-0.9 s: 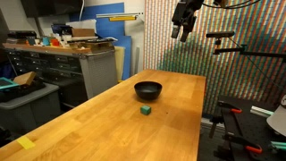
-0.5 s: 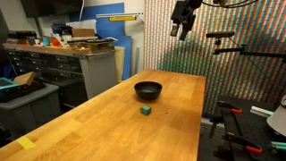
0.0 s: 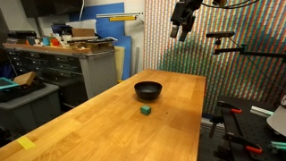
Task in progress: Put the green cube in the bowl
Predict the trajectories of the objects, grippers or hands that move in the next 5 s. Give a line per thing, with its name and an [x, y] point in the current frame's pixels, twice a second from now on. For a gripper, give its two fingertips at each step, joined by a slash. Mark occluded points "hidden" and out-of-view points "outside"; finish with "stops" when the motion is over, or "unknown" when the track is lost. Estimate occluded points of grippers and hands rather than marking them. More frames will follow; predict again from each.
green cube: [146, 110] [146, 110] [146, 110] [146, 110] [146, 110] [146, 110] [147, 110] [141, 102] [137, 83] [139, 83] [142, 87]
gripper: [181, 41]/[173, 38] [171, 54]/[163, 55] [165, 73]/[156, 78] [156, 86]/[146, 92] [152, 98]/[143, 105] [149, 105]/[142, 112] [150, 109]/[146, 113] [144, 102]/[140, 105] [139, 83]/[134, 85] [144, 74]/[140, 75] [151, 82]/[146, 84]

